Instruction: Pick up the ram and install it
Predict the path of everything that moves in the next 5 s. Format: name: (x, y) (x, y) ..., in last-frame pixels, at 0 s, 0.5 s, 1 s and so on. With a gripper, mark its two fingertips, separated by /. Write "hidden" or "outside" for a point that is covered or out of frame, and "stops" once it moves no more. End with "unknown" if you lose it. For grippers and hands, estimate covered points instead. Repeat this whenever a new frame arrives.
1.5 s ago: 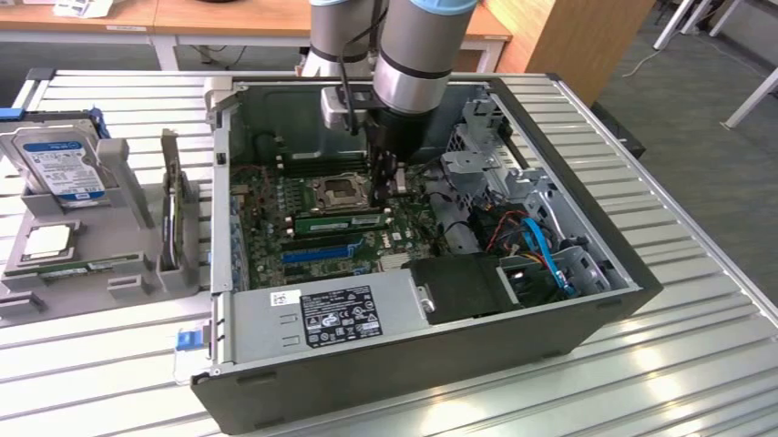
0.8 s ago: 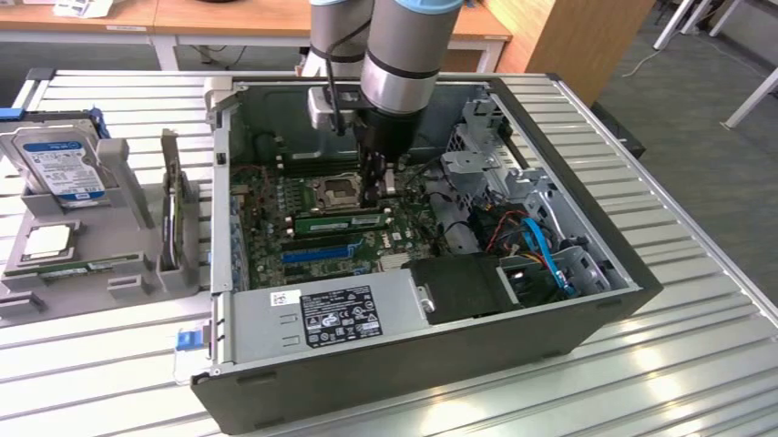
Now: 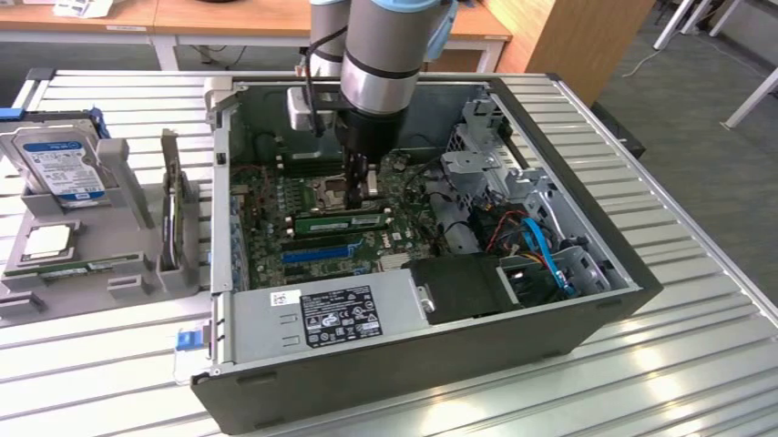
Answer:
gripper: (349, 207)/(349, 207) (338, 208)/(338, 208) (332, 208)/(332, 208) (332, 208)/(332, 208) (332, 209)/(332, 209) stops

